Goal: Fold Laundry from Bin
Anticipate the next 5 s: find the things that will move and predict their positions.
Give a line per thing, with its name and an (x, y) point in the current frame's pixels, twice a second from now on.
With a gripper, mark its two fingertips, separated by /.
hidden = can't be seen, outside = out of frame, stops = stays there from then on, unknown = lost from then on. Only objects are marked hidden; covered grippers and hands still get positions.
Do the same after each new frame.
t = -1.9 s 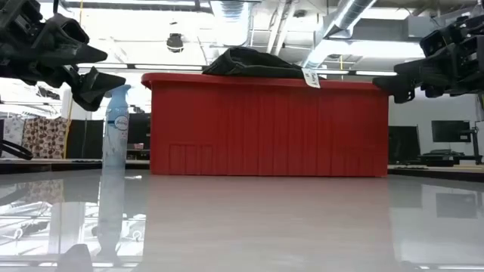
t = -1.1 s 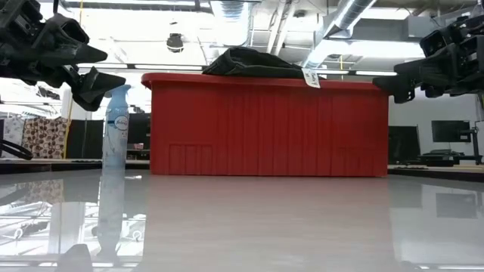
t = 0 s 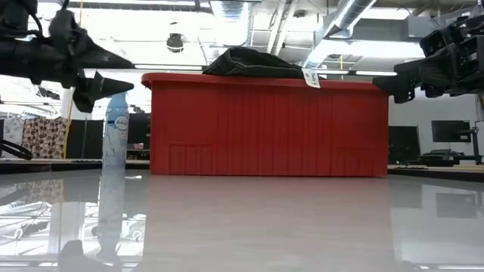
robot's left gripper: (135, 83)/(135, 62) (127, 38)/(121, 10) outside (215, 19)/(218, 13) (225, 19)/(220, 23) (225, 35)/(219, 47) (236, 47)/(231, 58) (239, 61)/(234, 78) (231, 58)/(231, 59) (235, 25)/(235, 26) (230, 33)/(230, 33)
robot's right gripper: (391, 72)/(371, 87) (379, 76)/(366, 88) (376, 31)/(367, 62) (379, 11)/(370, 43) outside/(346, 4) outside/(327, 14) (326, 0)/(326, 16) (326, 1)/(326, 16) (326, 5)/(327, 20) (319, 36)/(318, 46) (332, 78)/(328, 78)

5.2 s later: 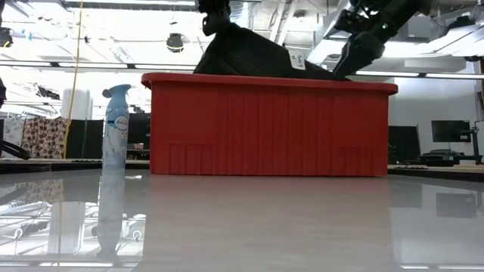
robot's left gripper: (231, 33)/(231, 33) (231, 31)/(231, 32) (227, 25)/(227, 25) (227, 25)/(227, 25) (227, 25)/(227, 25) (231, 23)/(231, 25) (228, 24)/(228, 33) (225, 35)/(225, 42) (225, 40)/(224, 45) (227, 51)/(226, 56) (228, 69)/(227, 74)
robot's right gripper: (330, 89)/(328, 87) (330, 94)/(330, 93) (330, 91)/(330, 90) (328, 86)/(329, 84) (335, 96)/(335, 95) stops

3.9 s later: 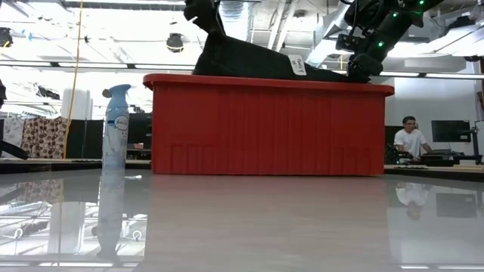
dark blue jeans: (257, 65) (258, 66) (259, 68) (259, 66) (260, 54) (261, 41) (263, 34) (265, 31) (263, 32) (260, 42) (256, 51)
robot's left gripper: (225, 38)/(225, 43) (227, 49)/(226, 53) (229, 65)/(228, 70) (225, 71)/(224, 71) (224, 28)/(224, 28) outside outside outside outside outside outside
robot's right gripper: (338, 98)/(338, 97) (337, 97)/(337, 97) (337, 97)/(337, 97) (335, 96)/(335, 96) (322, 50)/(323, 50) outside outside outside outside outside outside

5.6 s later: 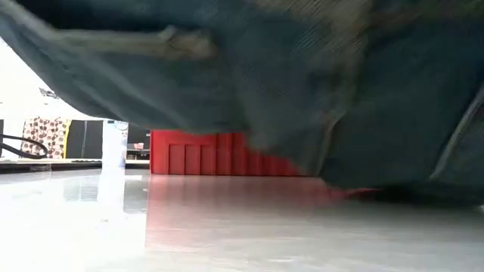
dark blue jeans: (268, 79) (251, 93) (245, 110) (244, 128) (242, 136) (242, 136) (242, 136) (267, 134) (270, 133) (256, 133) (256, 133)
robot's left gripper: outside outside outside outside (144, 3)/outside (141, 57)/(141, 57) (164, 74)/(164, 74) (179, 106)/(179, 106) (166, 106)/(166, 106) (181, 76)/(181, 76) (179, 97)/(179, 97)
robot's right gripper: outside outside outside outside outside (342, 51)/(343, 51) (326, 61)/(326, 61) (333, 56)/(333, 56) (350, 72)/(350, 72) (302, 46)/(302, 46) (266, 75)/(278, 76)

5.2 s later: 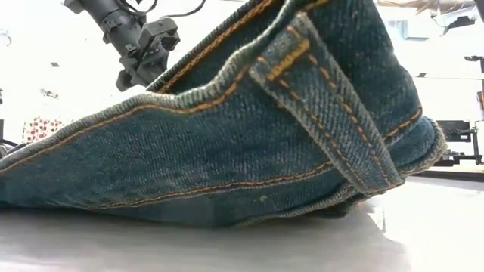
dark blue jeans: (256, 133) (252, 138) (246, 144) (247, 144) (265, 150) (246, 155) (246, 130) (246, 130) (246, 130) (247, 128) (245, 146)
robot's left gripper: (179, 97)/(179, 97) (181, 110)/(181, 110) (173, 141)/(173, 141) (144, 140)/(144, 140) (87, 188)/(87, 188) (50, 186)/(50, 186) (62, 138)/(62, 138) (27, 25)/(27, 25) outside outside outside
robot's right gripper: (265, 86)/(278, 86) (275, 58)/(275, 58) (298, 22)/(299, 22) (335, 29)/(335, 29) (456, 48)/(457, 48) outside outside outside outside outside outside

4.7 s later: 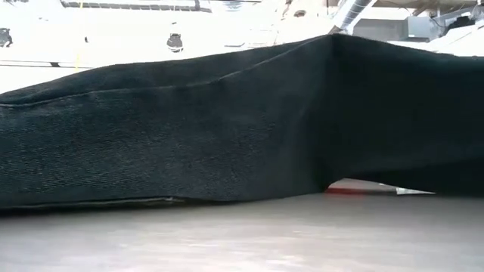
dark blue jeans: (248, 127) (244, 159) (245, 172) (246, 183) (246, 183) (246, 183) (246, 184) (246, 185) (247, 189) (246, 192) (243, 193)
robot's right gripper: outside outside outside (401, 28)/(411, 34) (332, 120)/(345, 115) (336, 167)/(348, 161) (351, 180)/(355, 178) (367, 120)/(368, 120) (426, 66)/(426, 66) outside outside

